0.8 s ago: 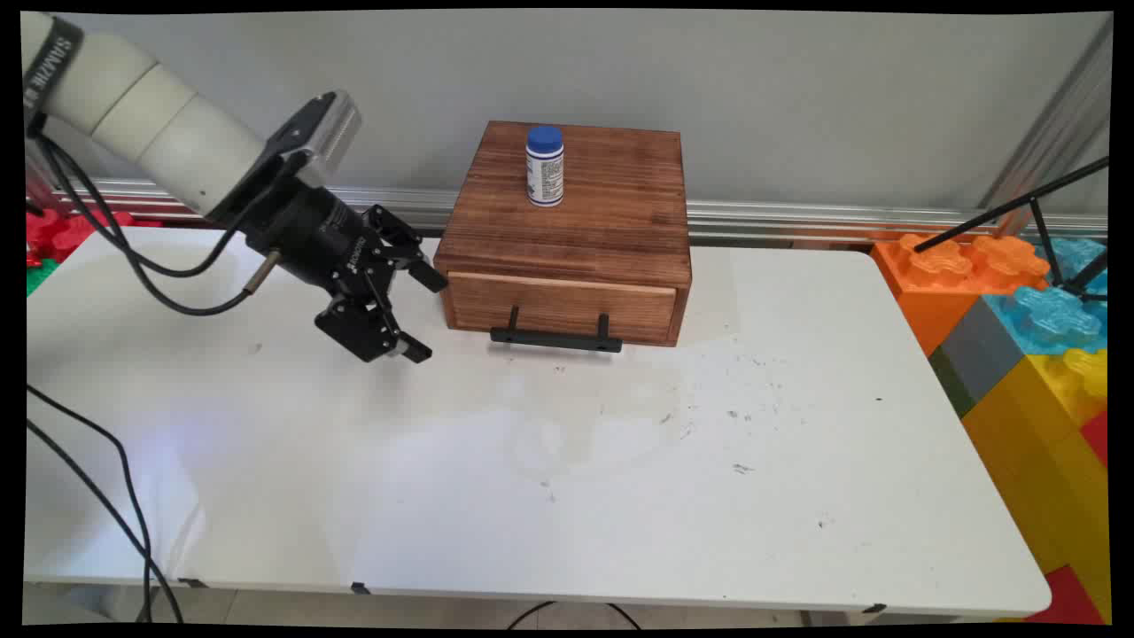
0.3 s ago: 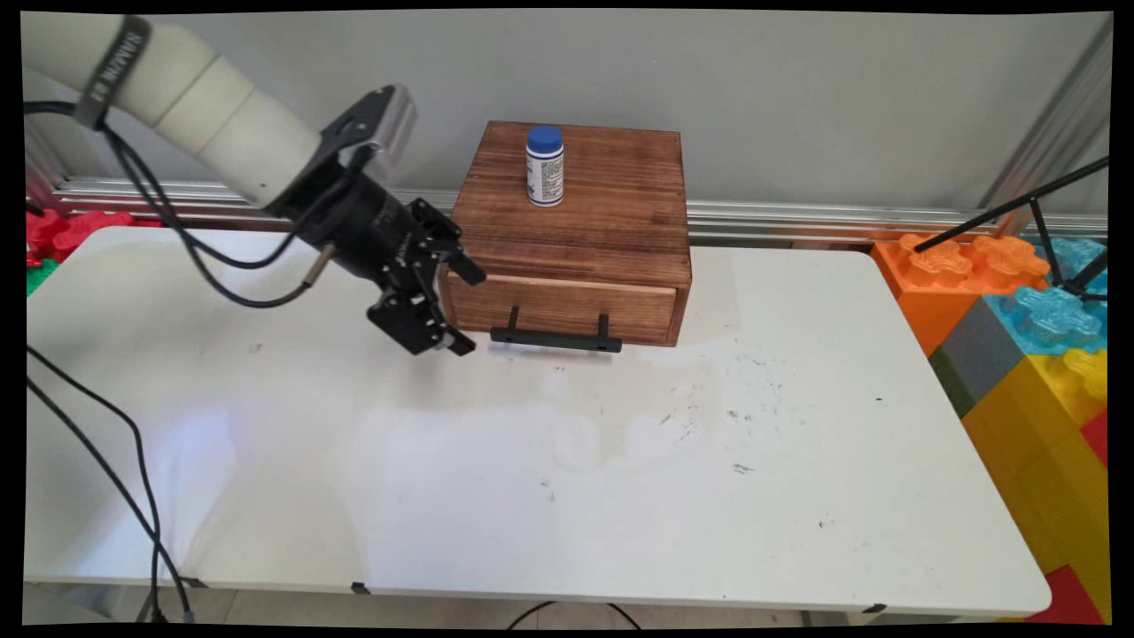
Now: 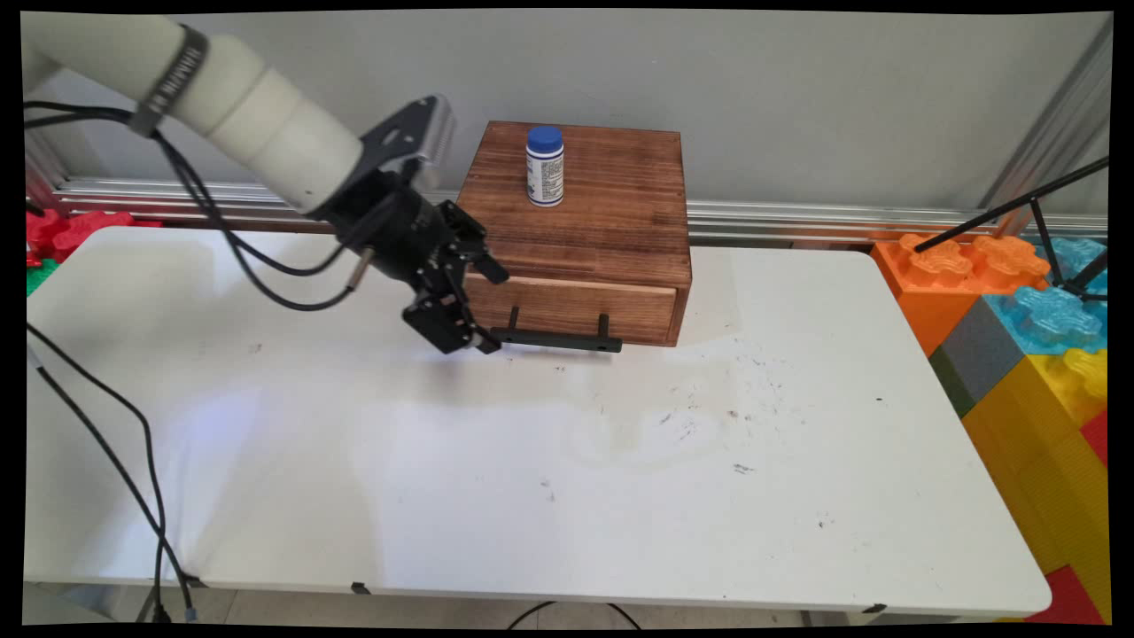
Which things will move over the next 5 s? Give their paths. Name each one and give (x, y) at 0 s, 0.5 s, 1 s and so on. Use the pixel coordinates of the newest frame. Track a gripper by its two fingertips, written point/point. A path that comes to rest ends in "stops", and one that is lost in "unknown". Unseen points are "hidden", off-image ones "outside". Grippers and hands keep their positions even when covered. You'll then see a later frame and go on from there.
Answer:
wooden drawer with black handle: (567, 243) (567, 243) (567, 243) (567, 243) (567, 244) (566, 248) (565, 260) (562, 279) (559, 301) (555, 326) (552, 350)
small blue box: hidden hidden hidden hidden hidden hidden (571, 280) (567, 300) (564, 325) (561, 354) (557, 380)
green and yellow snack packet: hidden hidden hidden hidden hidden hidden hidden (560, 285) (557, 307) (554, 333) (549, 356)
black robot gripper: (503, 278)/(494, 347) (543, 290)/(538, 356) (555, 309)/(551, 373) (564, 326)/(560, 388) (570, 335)/(566, 398) (573, 343)/(569, 408) (571, 360)/(567, 425) (561, 386)/(557, 455) (553, 416)/(548, 490) (547, 449)/(539, 530) (540, 482)/(528, 571)

